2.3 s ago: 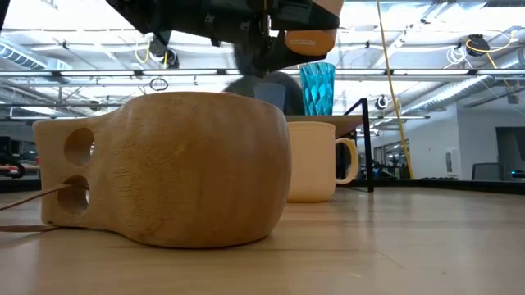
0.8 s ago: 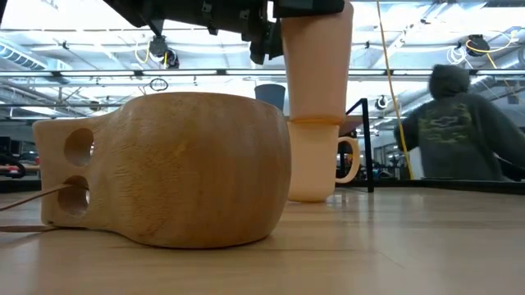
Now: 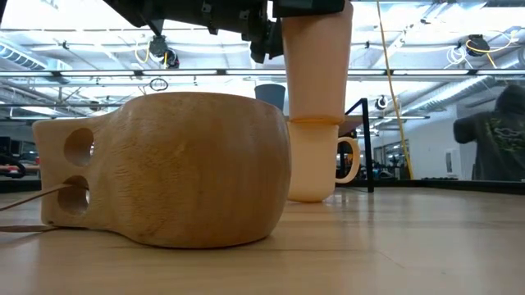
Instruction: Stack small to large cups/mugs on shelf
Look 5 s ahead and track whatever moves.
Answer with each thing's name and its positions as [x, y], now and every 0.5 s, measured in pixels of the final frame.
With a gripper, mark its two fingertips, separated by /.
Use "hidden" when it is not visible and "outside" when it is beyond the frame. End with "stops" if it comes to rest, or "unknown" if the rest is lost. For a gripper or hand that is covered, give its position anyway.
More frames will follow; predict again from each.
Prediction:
tall peach tumbler: [317, 63] [317, 61] [323, 49] [329, 36] [333, 31] [328, 58] [327, 80] [325, 86] stops
robot's left gripper: [328, 35]/[342, 5] [330, 29]/outside [309, 5]/outside [294, 7]/outside [292, 11]/outside [291, 15]/outside [291, 17]/outside [289, 22]/outside [290, 21]/outside [290, 21]/outside [289, 24]/[300, 0]
robot's right gripper: [354, 11]/[331, 30] [341, 26]/[340, 27] outside outside outside [333, 34]/[333, 34] [329, 63]/[329, 63] [327, 67]/[327, 67] [328, 67]/[327, 70] [324, 53]/[323, 59] [339, 5]/[336, 15]

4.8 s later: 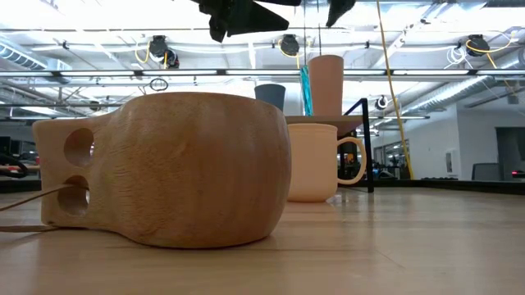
robot's left gripper: [289, 22]/outside [288, 25]/[300, 1] [283, 28]/[293, 4] outside outside outside outside [306, 50]/[300, 42] [306, 106]/[301, 108] [306, 131]/[304, 135] [302, 139]/[302, 139]
robot's right gripper: [331, 26]/[329, 33] outside outside outside outside/[389, 15] [425, 46]/[398, 62] [454, 70]/[423, 84] [506, 88]/[459, 103] [523, 84]/[471, 100] outside/[487, 97] outside/[493, 95]

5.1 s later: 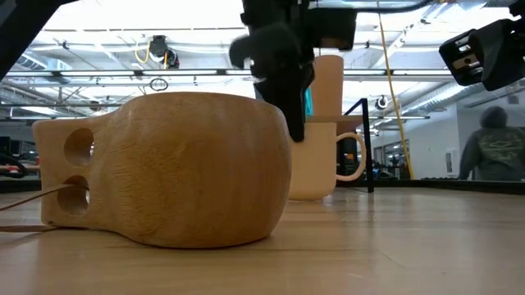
peach mug with handle: [313, 161] [320, 86] [291, 73] [283, 82] [279, 92] stops
robot's left gripper: [300, 136]/[300, 137] [308, 60]/[308, 59] [281, 48]/[281, 47] [271, 70]/[271, 70] [274, 77]/[273, 76] [271, 80]/[270, 79] [277, 77]/[277, 76] [275, 38]/[276, 36] outside outside outside
robot's right gripper: outside/[493, 95] outside/[492, 95] outside/[492, 95] outside/[492, 95] outside/[492, 95] outside/[492, 95] outside/[492, 95] outside/[492, 95] outside/[492, 95] outside/[492, 94] outside/[489, 83]

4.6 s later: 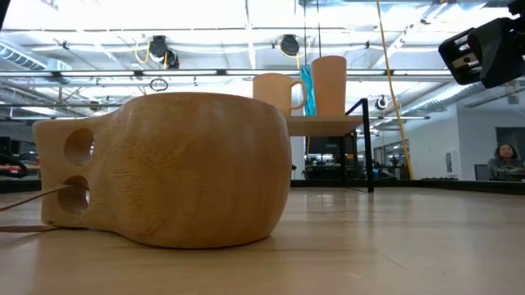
wooden cup with leather cord: [167, 170] [167, 170] [167, 170] [167, 170] [167, 170] [177, 168] [195, 120] [201, 63] [203, 64] [205, 82] [208, 90]
robot's left gripper: outside outside outside outside [182, 110]/[116, 86] [182, 134]/[166, 131] [211, 108]/[209, 108] [233, 14]/[233, 12] [229, 48]/[230, 48] [226, 74]/[227, 74] [228, 81]/[229, 81]
robot's right gripper: outside/[491, 93] outside/[488, 80] outside/[487, 78] outside/[485, 73] stops

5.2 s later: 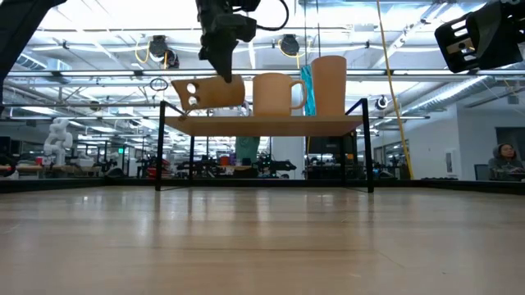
wooden cup with leather cord: [210, 92] [212, 96] [213, 100] stops
robot's left gripper: [228, 83]/[229, 82] [230, 87]/[231, 87] [232, 92]/[232, 91] [231, 94]/[232, 92] [233, 91]/[234, 90] [229, 55]/[231, 54] outside outside outside outside outside
robot's right gripper: outside/[485, 74] outside/[486, 74] outside/[486, 74] outside/[487, 75] outside/[487, 75] outside/[472, 54] outside outside outside outside outside

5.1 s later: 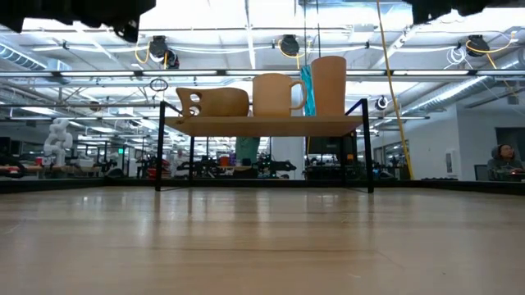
robot's left gripper: outside [144, 20]/[143, 19] [141, 45]/[140, 44] [141, 72]/[140, 72] [137, 59]/[136, 59] [131, 66]/[130, 66] [132, 65]/[131, 64] [133, 62]/[133, 62] [134, 67]/[133, 66] [134, 68]/[133, 68] [131, 70]/[130, 70]
robot's right gripper: outside [413, 18]/[413, 18] [412, 40]/[412, 40] [412, 64]/[412, 64] [421, 70]/[421, 70] [429, 56]/[429, 56] [436, 44]/[436, 44] [418, 63]/[418, 63] [414, 92]/[414, 92] stops

